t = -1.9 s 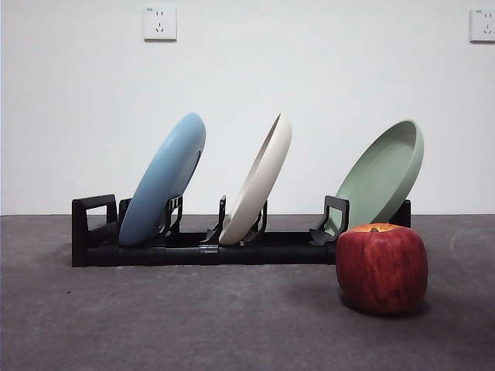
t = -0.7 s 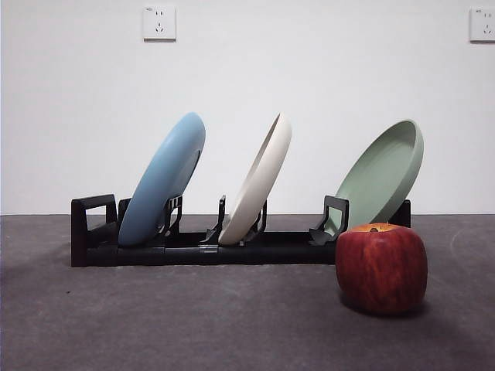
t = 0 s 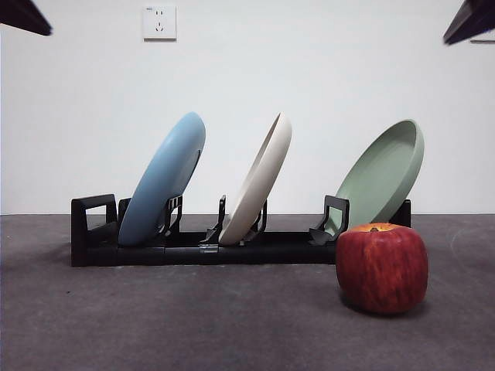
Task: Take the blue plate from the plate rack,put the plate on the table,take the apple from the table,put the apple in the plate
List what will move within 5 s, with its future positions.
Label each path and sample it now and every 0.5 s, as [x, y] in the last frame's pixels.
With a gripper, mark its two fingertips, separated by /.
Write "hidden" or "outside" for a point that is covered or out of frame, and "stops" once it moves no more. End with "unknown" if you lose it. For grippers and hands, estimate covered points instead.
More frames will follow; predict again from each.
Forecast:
blue plate: [162, 179] [162, 179] [162, 179] [161, 175] [156, 94] [108, 24] [103, 140] [167, 268] [179, 298] stops
red apple: [381, 268] [381, 268] [381, 268] [381, 268] [381, 268] [381, 268] [381, 268] [381, 268] [381, 268] [381, 268] [372, 242]
left gripper: [49, 34]/[52, 29] [94, 64]/[122, 38] [154, 106]/[193, 82] [175, 120]/[195, 114] outside outside [166, 100]/[179, 115] [233, 294]/[302, 292] [254, 83]/[331, 105] outside outside
right gripper: [443, 39]/[446, 44] [420, 45]/[460, 74] [422, 45]/[464, 76] [424, 48]/[467, 79] [424, 49]/[468, 80] [424, 49]/[468, 80] [425, 49]/[468, 80] [428, 54]/[473, 85] [393, 47]/[450, 90] [334, 181]/[410, 184] [323, 277]/[405, 259]

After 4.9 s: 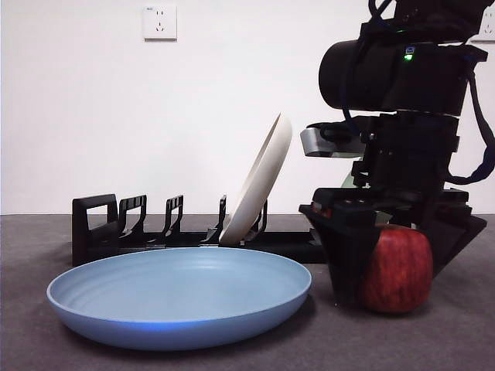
red apple: [388, 268] [310, 146] [250, 204] [192, 258] [177, 260] stops
right gripper: [340, 305]/[424, 284] [254, 173]/[331, 165] [197, 235]/[273, 221] [142, 292]/[219, 272] [133, 238]/[225, 231] [175, 2]/[261, 47] outside [371, 50]/[377, 57] [394, 88]/[400, 96] stops

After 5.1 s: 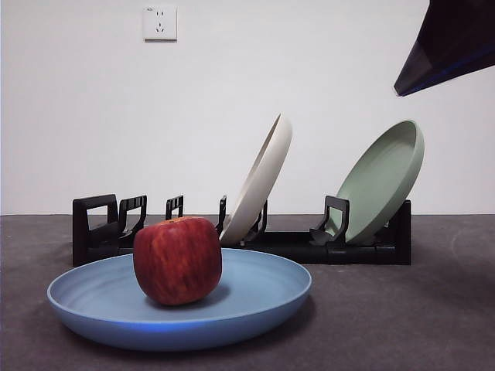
right gripper: [394, 88]/[400, 97] [394, 88]/[400, 97] [453, 41]/[457, 48] outside outside outside outside outside outside outside outside

